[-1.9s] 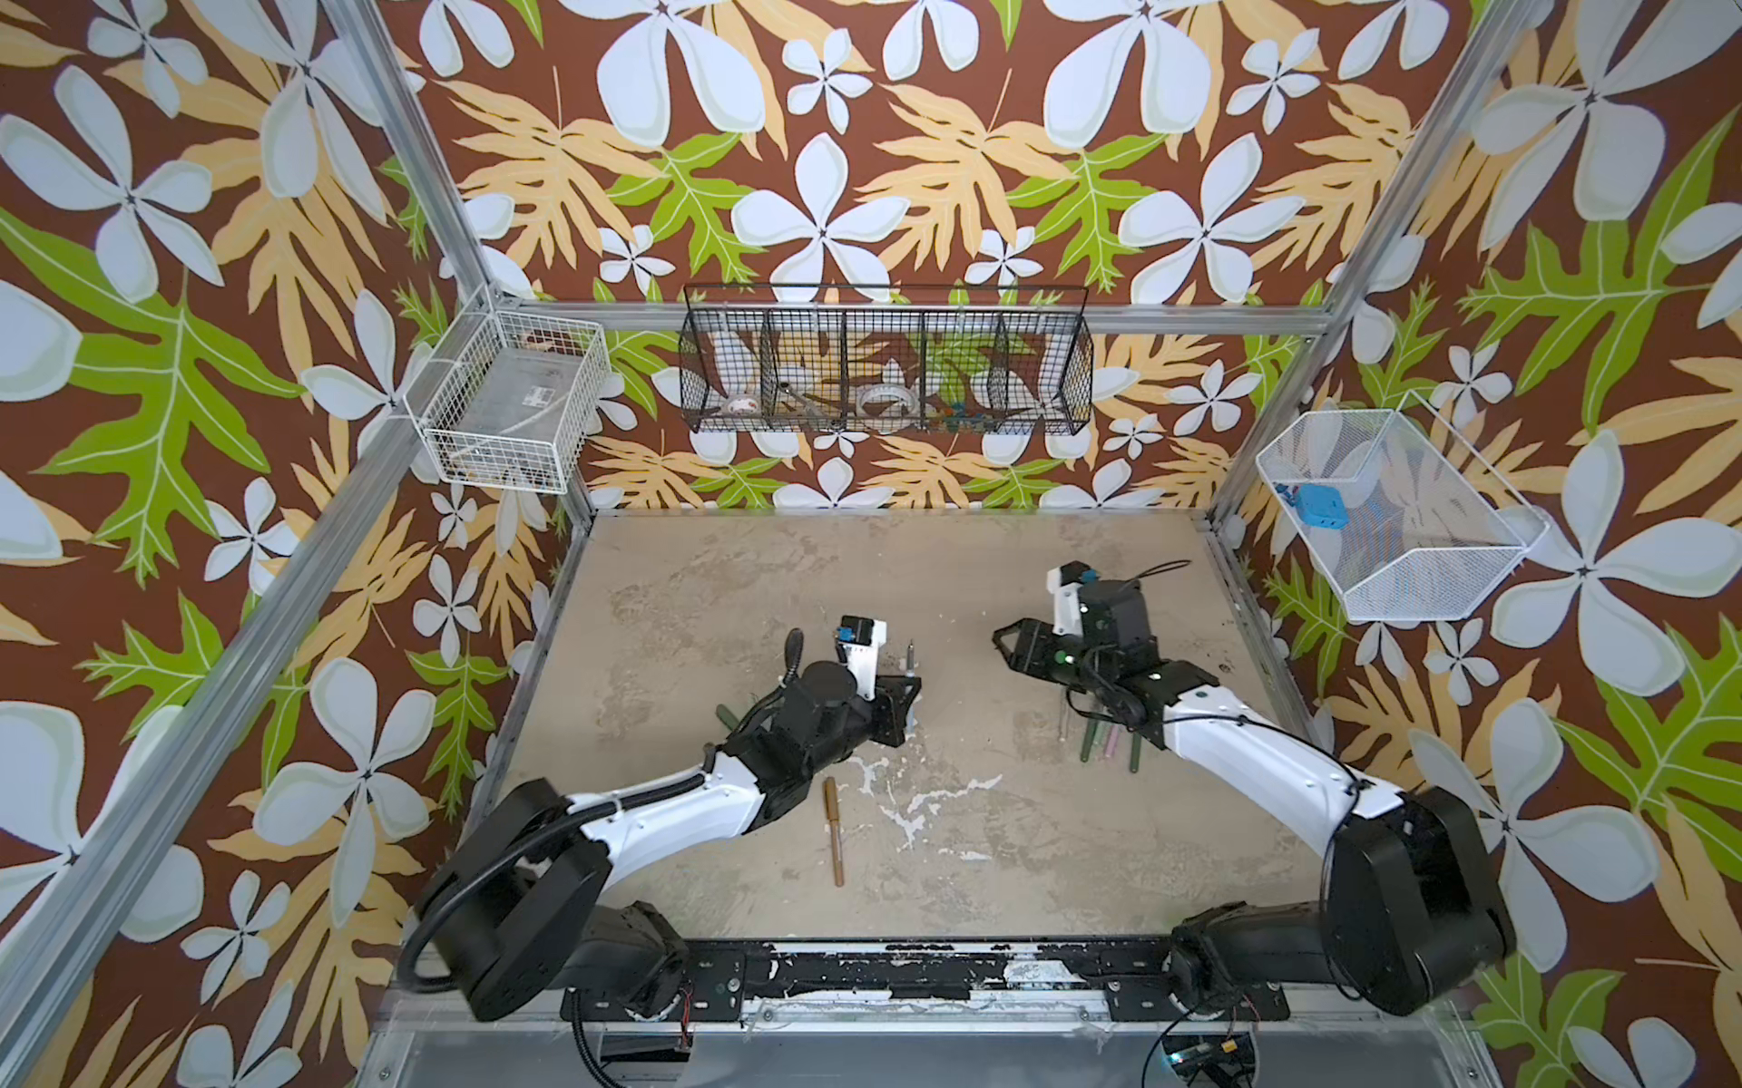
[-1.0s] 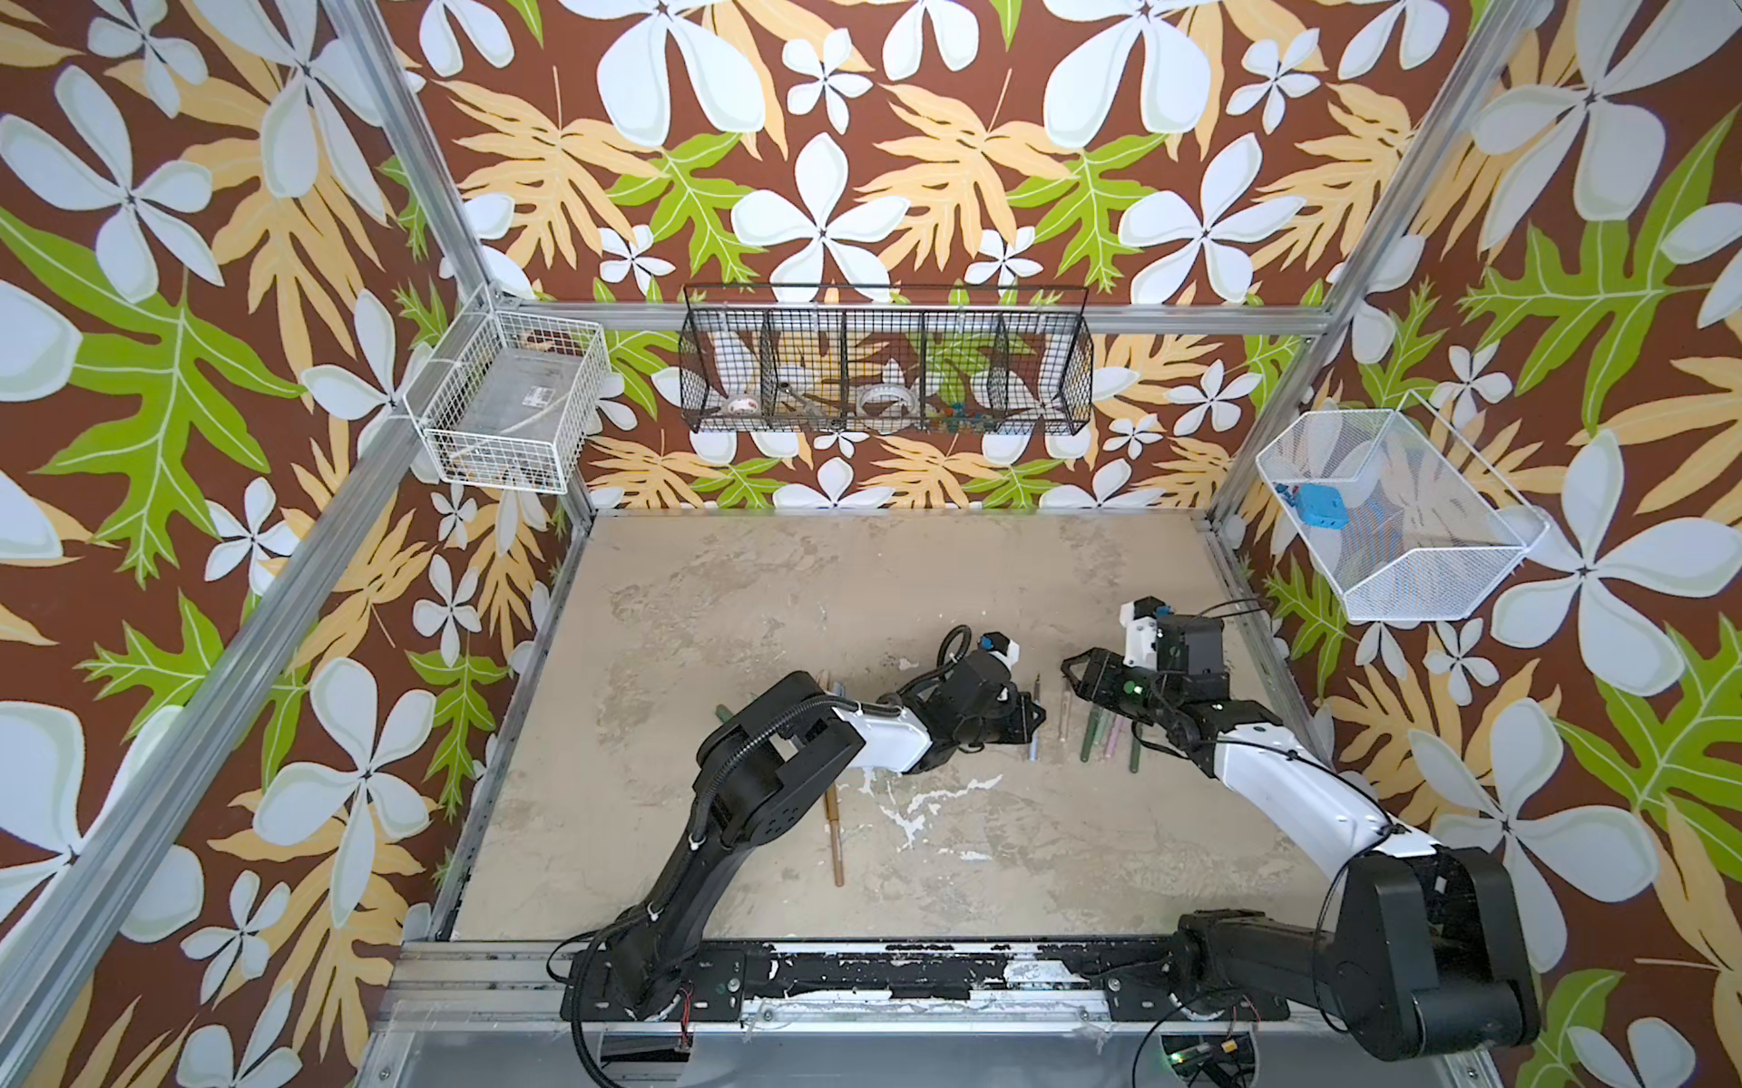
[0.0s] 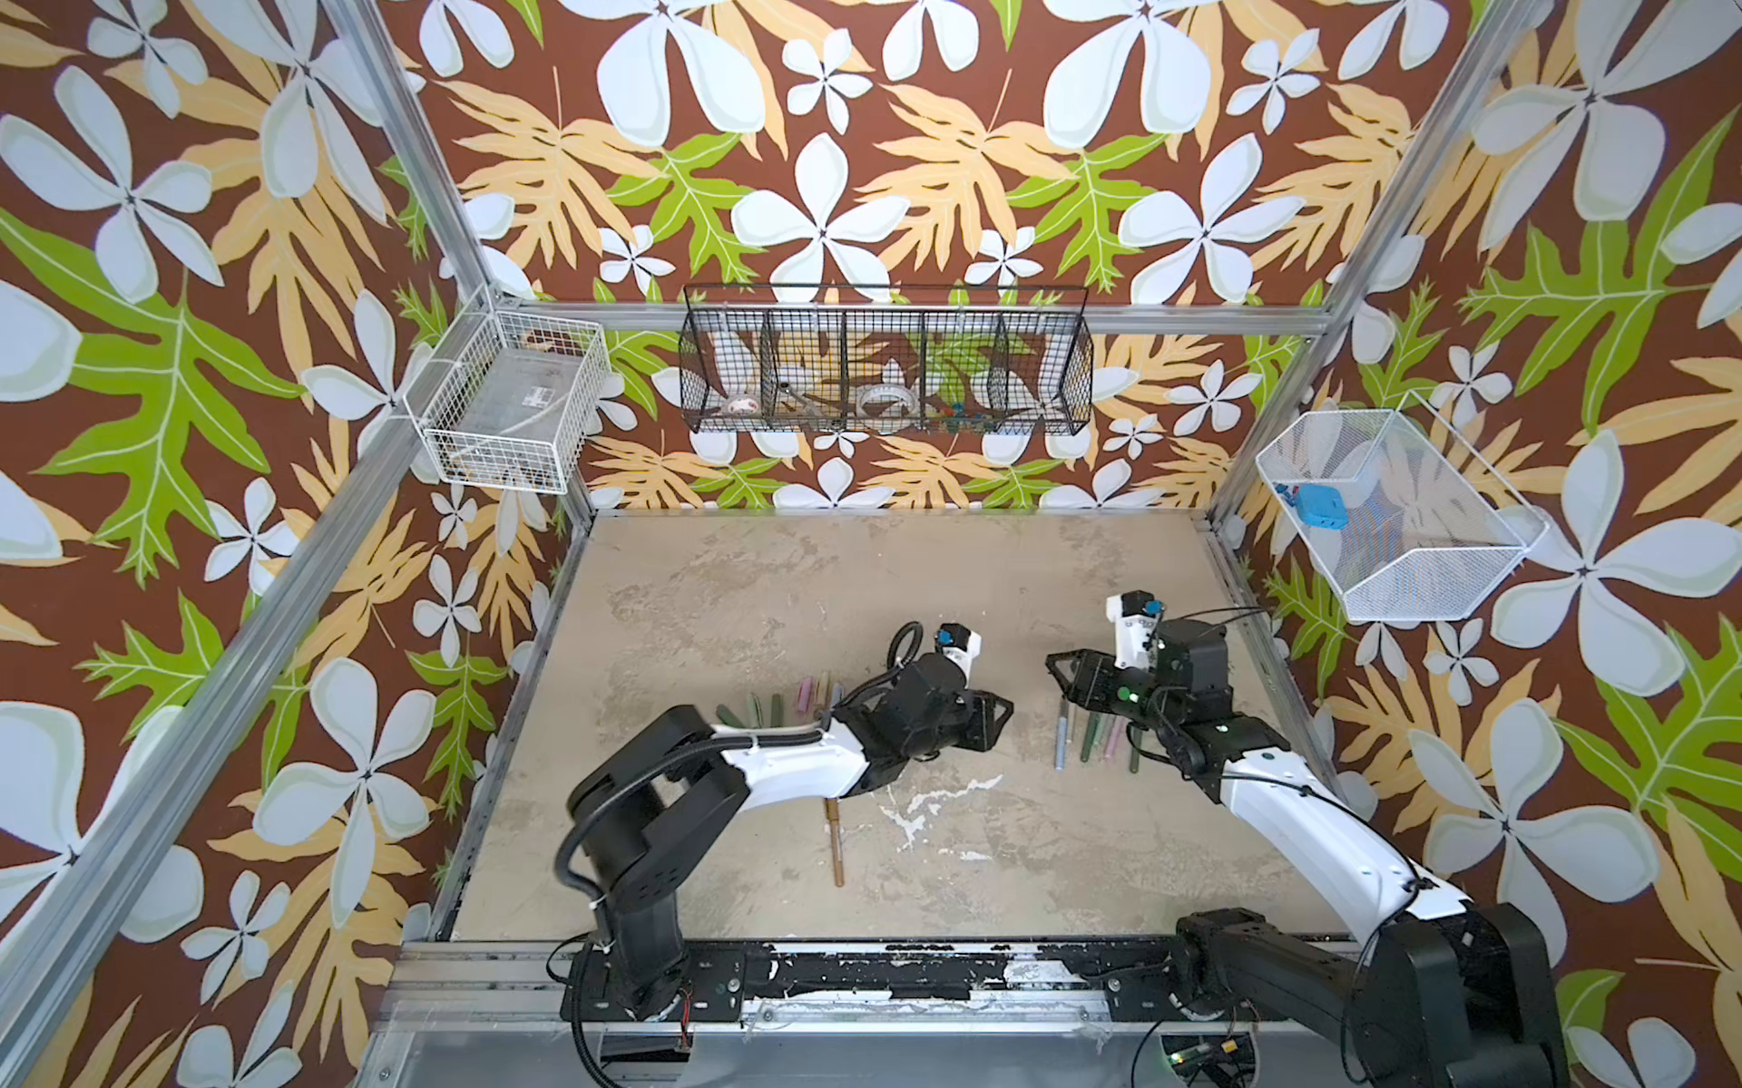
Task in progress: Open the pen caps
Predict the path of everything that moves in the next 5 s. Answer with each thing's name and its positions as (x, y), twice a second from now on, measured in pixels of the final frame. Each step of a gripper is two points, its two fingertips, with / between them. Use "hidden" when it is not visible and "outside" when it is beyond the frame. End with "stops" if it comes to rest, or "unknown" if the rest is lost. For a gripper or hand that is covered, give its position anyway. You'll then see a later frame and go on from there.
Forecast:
brown pen body: (836, 843) (836, 843) (841, 842) (866, 836) (880, 823) (892, 807) (904, 792) (933, 720) (944, 685) (918, 712) (903, 727)
brown pen cap: (830, 800) hidden (834, 799) (854, 797) (865, 785) (875, 771) (885, 756) (919, 683) (932, 644) (904, 671) (887, 688)
robot's left gripper: (989, 706)/(1011, 709) (827, 754)/(853, 753) (788, 809)/(801, 807) (838, 836)/(846, 835) (856, 785)/(869, 782) (789, 782)/(821, 773) (799, 752)/(840, 748) (897, 658)/(931, 675) (900, 659)/(914, 676) (910, 681)/(923, 701) (898, 676)/(911, 691)
robot's right gripper: (1046, 660)/(1069, 664) (939, 710)/(965, 702) (933, 722)/(958, 714) (931, 733)/(956, 723) (914, 792)/(938, 776) (879, 845)/(896, 829) (913, 798)/(915, 797) (957, 674)/(958, 673) (952, 696)/(953, 695) (921, 727)/(922, 725) (913, 739)/(914, 738)

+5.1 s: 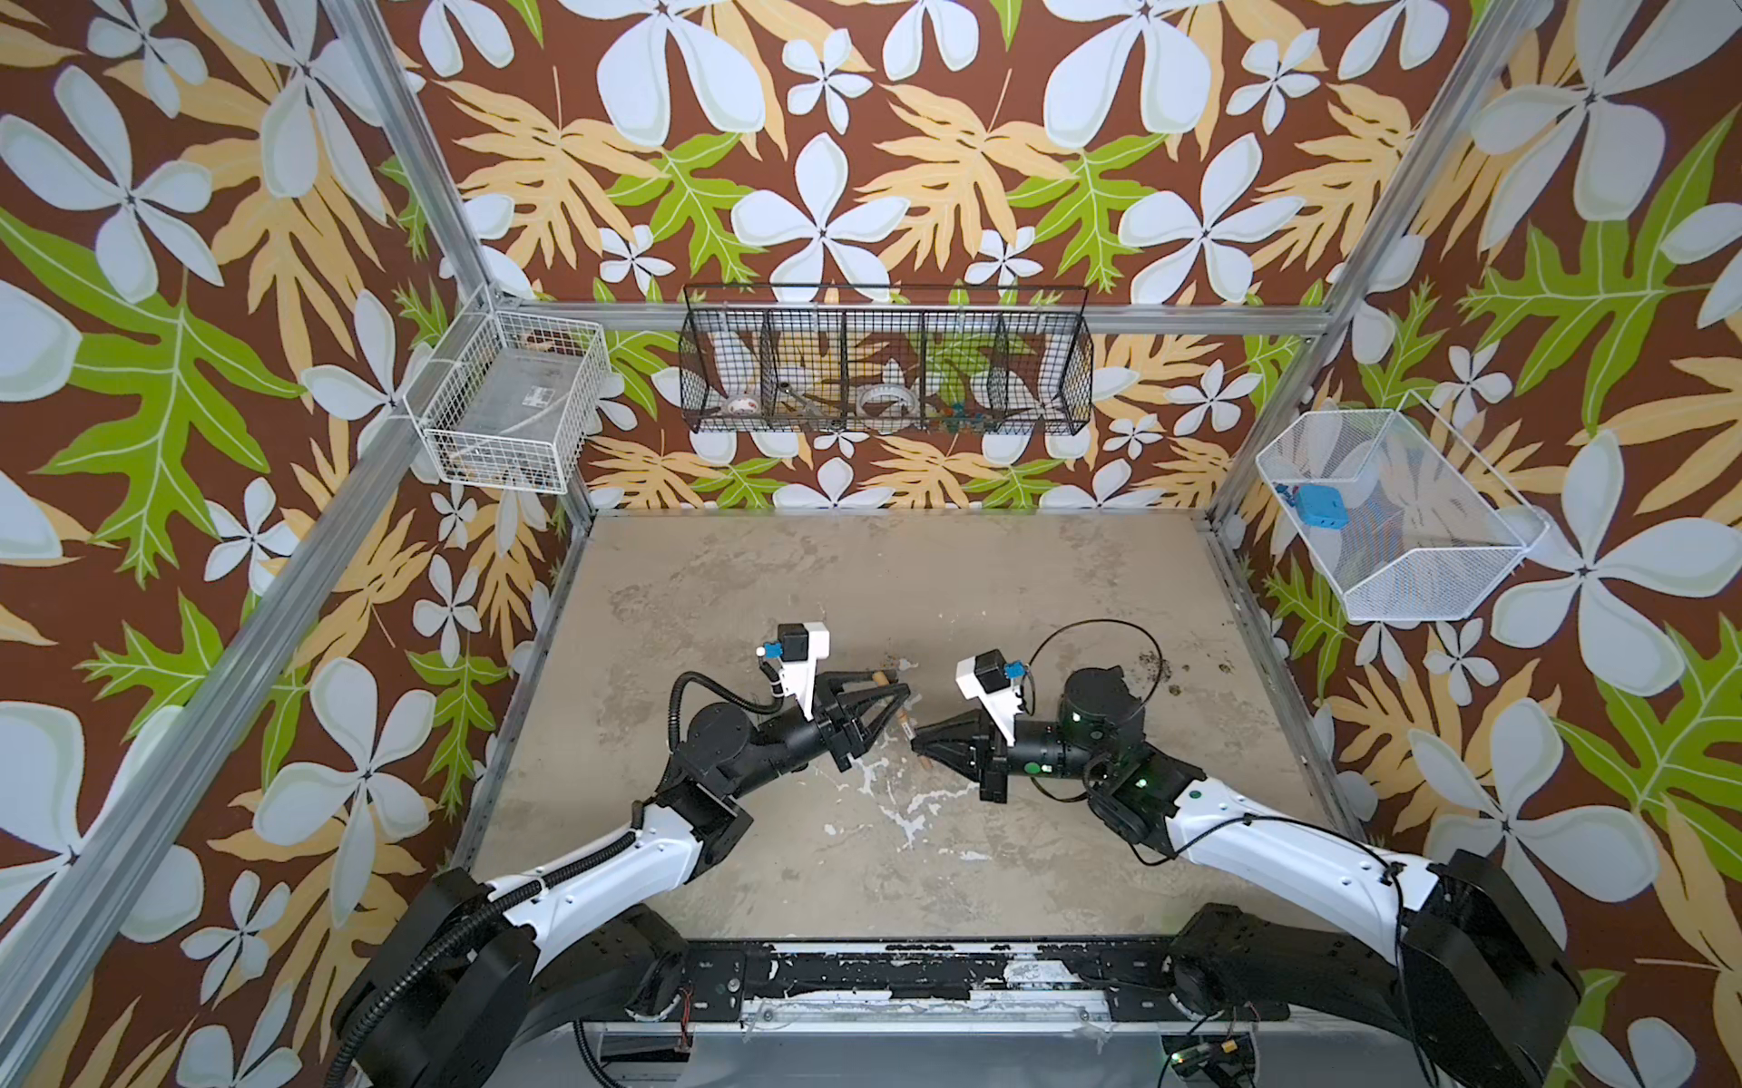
brown pen body: (901, 729) (909, 732) (913, 732) (917, 732) (899, 724) (889, 726) (913, 738) (1004, 685) (1037, 713) stops
brown pen cap: (885, 691) (890, 696) (893, 697) (893, 699) (872, 696) (854, 692) (828, 665) (808, 653) hidden hidden hidden
robot's left gripper: (896, 676)/(907, 689) (911, 694)/(915, 699) (921, 704)/(923, 710) (907, 691)/(911, 695) (887, 692)/(891, 695) (868, 686)/(873, 689) (842, 660)/(847, 663) (819, 649)/(826, 647) (804, 675)/(811, 673) (792, 686)/(799, 684) (782, 690)/(794, 687)
robot's right gripper: (913, 743)/(913, 741) (910, 755)/(915, 729) (905, 751)/(906, 746) (900, 735)/(903, 731) (886, 743)/(888, 740) (878, 731)/(880, 727) (903, 756)/(905, 753) (996, 687)/(1000, 686) (1038, 710)/(1042, 710) (1025, 713)/(1041, 713) (1019, 699)/(1044, 700)

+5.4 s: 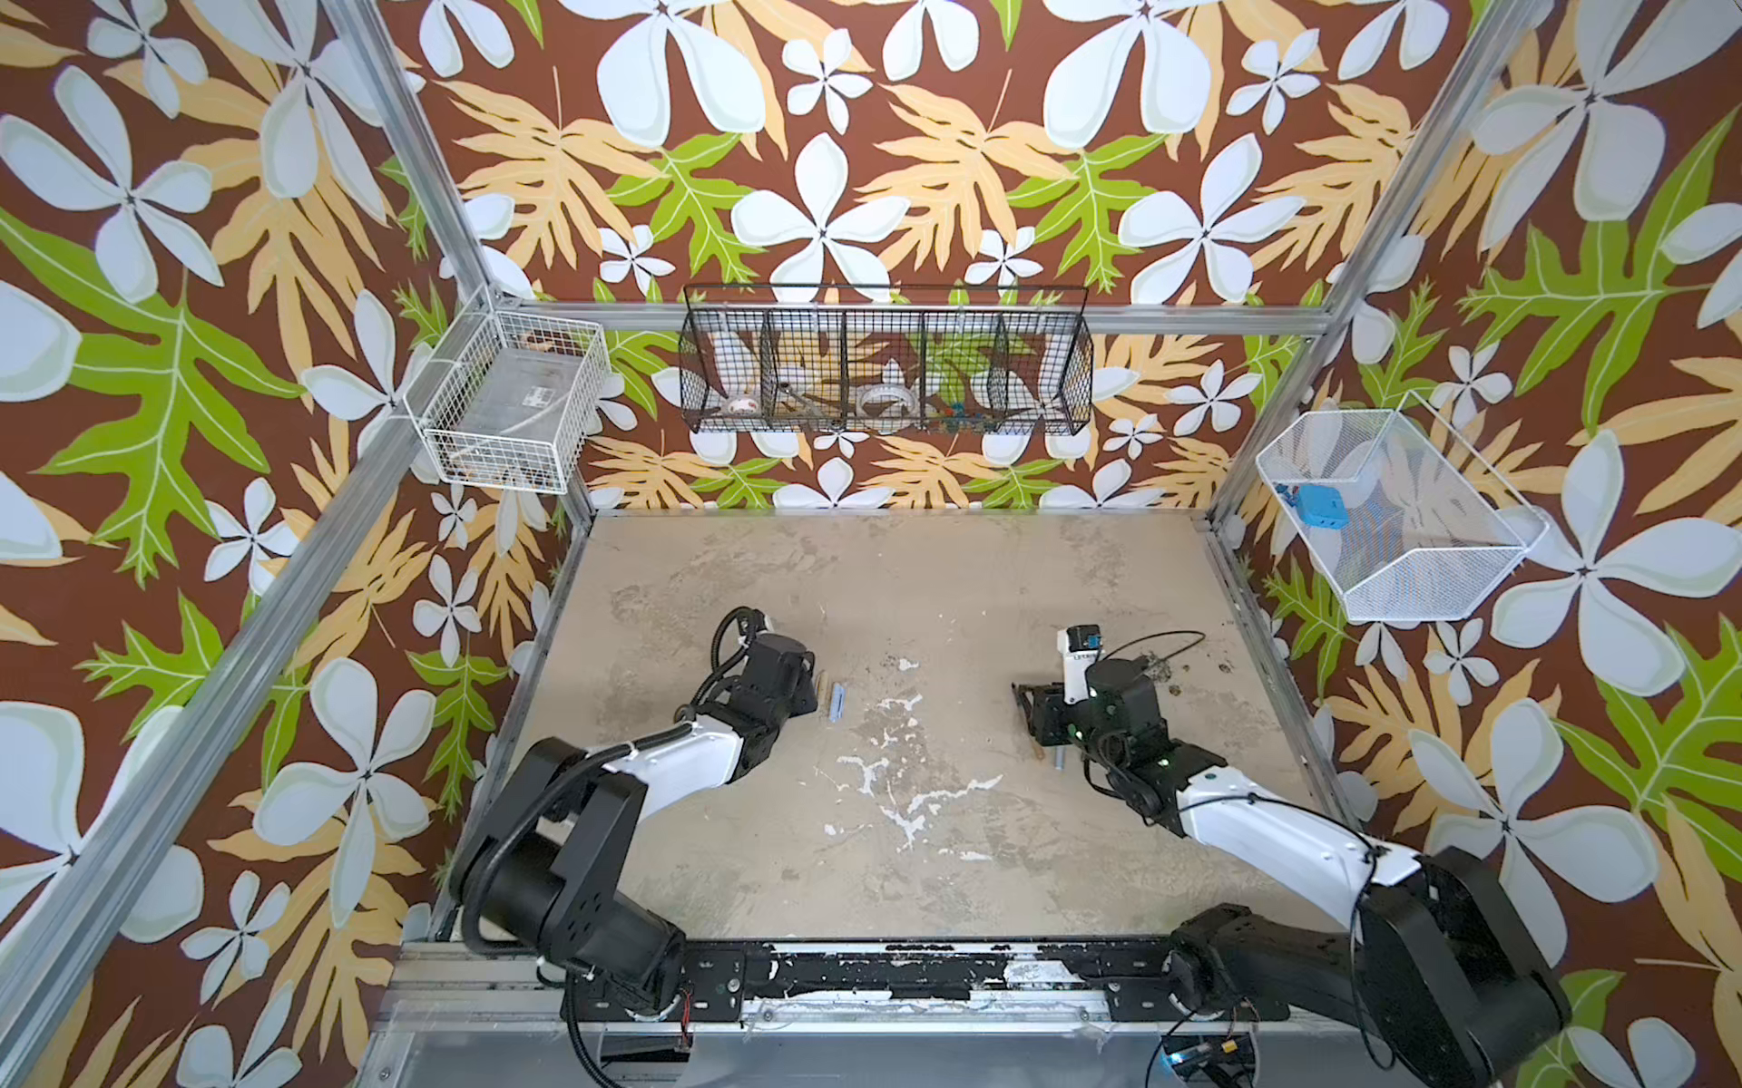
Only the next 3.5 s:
robot's left gripper: (776, 679)/(799, 673) (684, 672)/(753, 653) (646, 701)/(721, 685) (647, 687)/(721, 678) (648, 674)/(721, 665) stops
robot's right gripper: (1021, 690)/(1052, 687) (1092, 676)/(1165, 681) (1151, 674)/(1229, 695) (1107, 674)/(1182, 677) (1114, 669)/(1185, 672) (1104, 659)/(1173, 659) stops

